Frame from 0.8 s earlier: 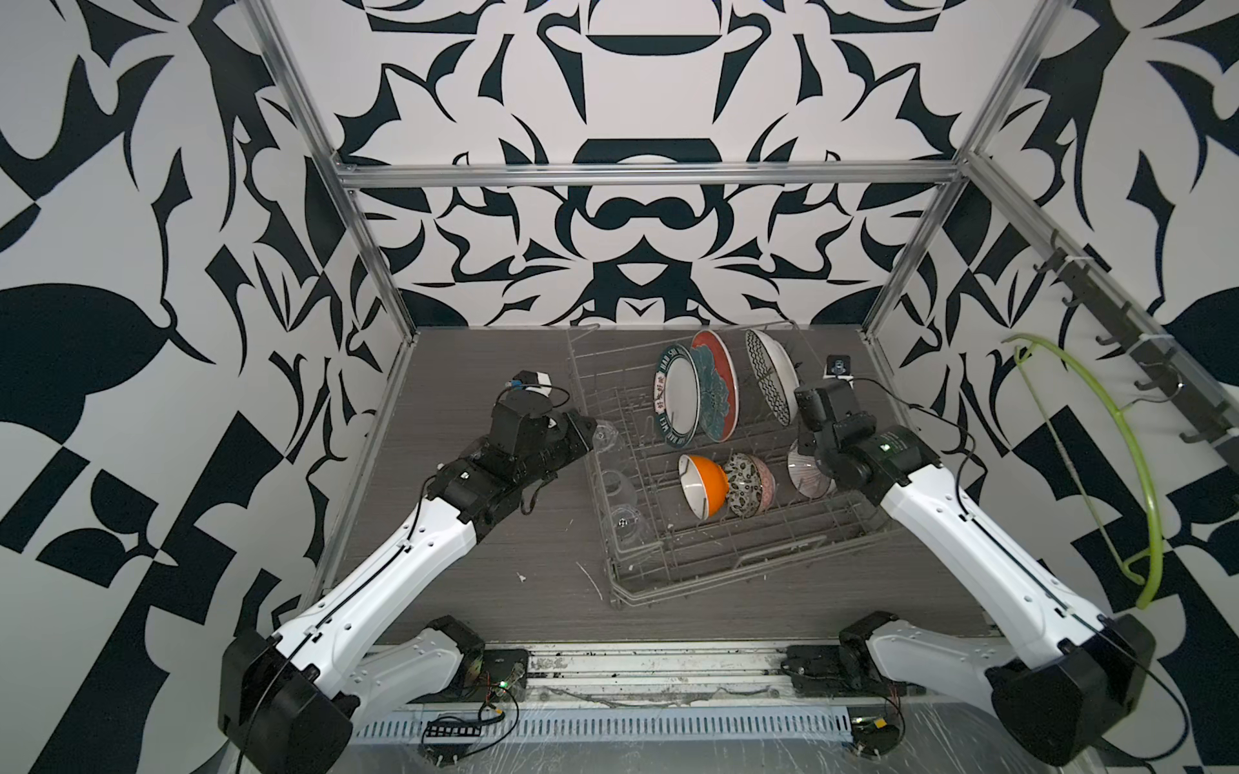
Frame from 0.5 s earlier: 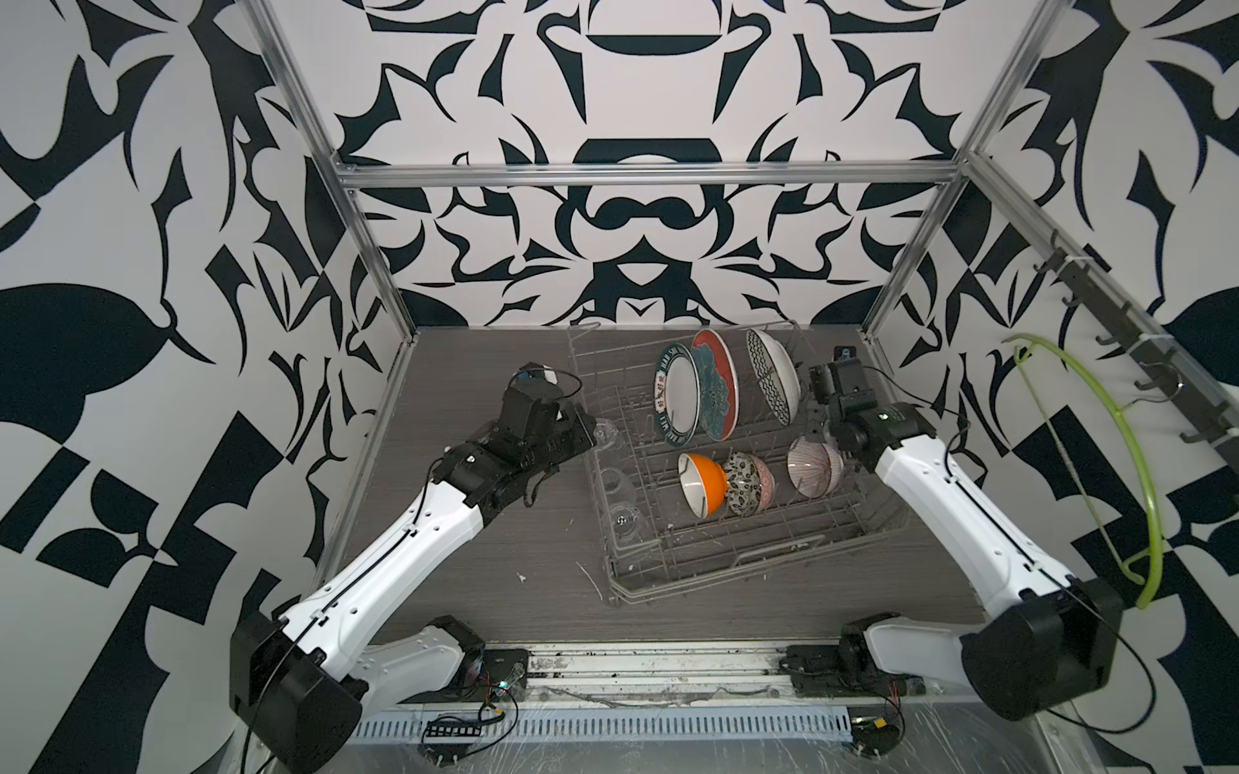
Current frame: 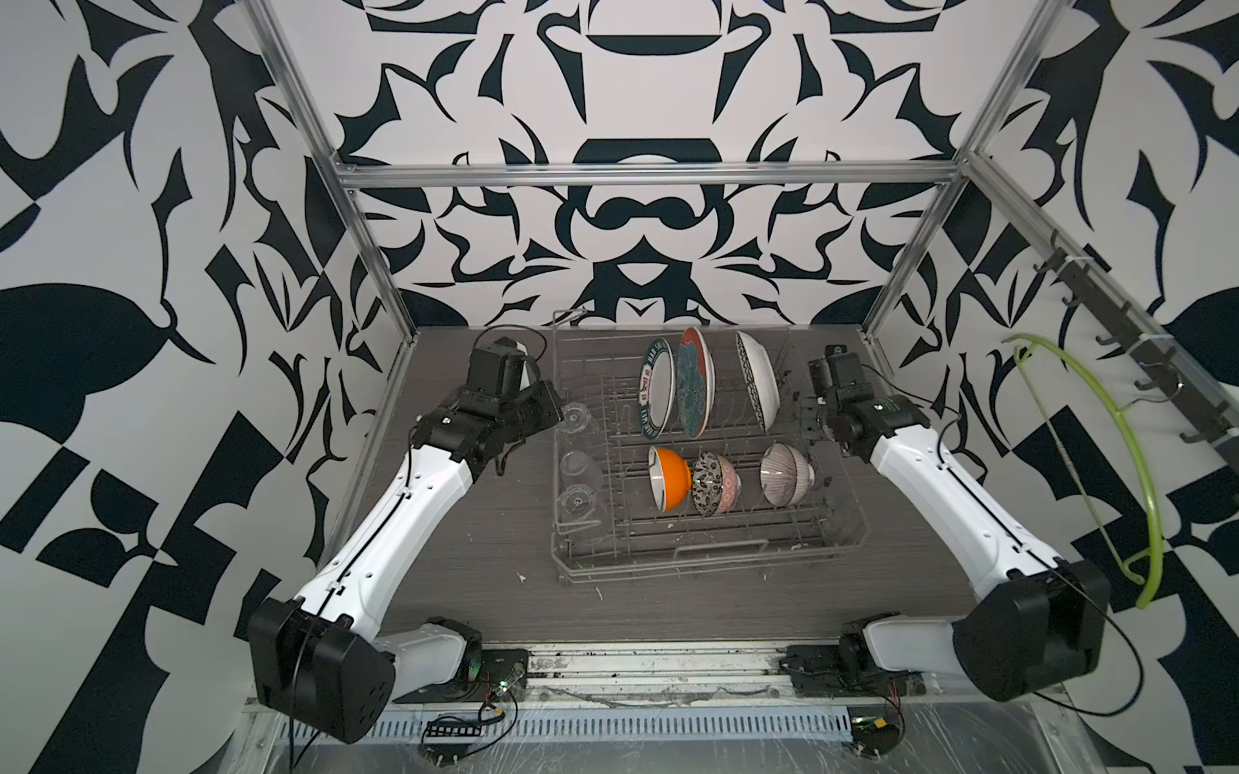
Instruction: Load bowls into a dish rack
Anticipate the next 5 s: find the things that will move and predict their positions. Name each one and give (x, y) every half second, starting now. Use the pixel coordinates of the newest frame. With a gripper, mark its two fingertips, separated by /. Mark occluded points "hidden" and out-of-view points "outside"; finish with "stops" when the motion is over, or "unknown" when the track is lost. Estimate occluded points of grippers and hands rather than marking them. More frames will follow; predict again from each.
wire dish rack with dishes: (699, 451) (687, 443) (683, 438) (671, 418) (662, 383) (656, 360) stops
robot's left gripper: (554, 402)/(556, 401) (548, 386)/(550, 385) (543, 383)/(545, 382) (534, 365)/(536, 364) (535, 329)/(537, 328) (533, 305)/(535, 303) (531, 305)/(538, 301) (456, 309)/(496, 285) (420, 365)/(466, 337) (442, 452)/(488, 432) (460, 445)/(505, 437)
robot's right gripper: (812, 414)/(835, 416) (801, 420)/(818, 421) (805, 413)/(808, 413) (788, 392)/(790, 392) (773, 359)/(775, 359) (762, 336)/(764, 336) (760, 336)/(763, 335) (740, 328)/(784, 325) (810, 336)/(867, 345) (835, 442)/(889, 459) (819, 442)/(871, 459)

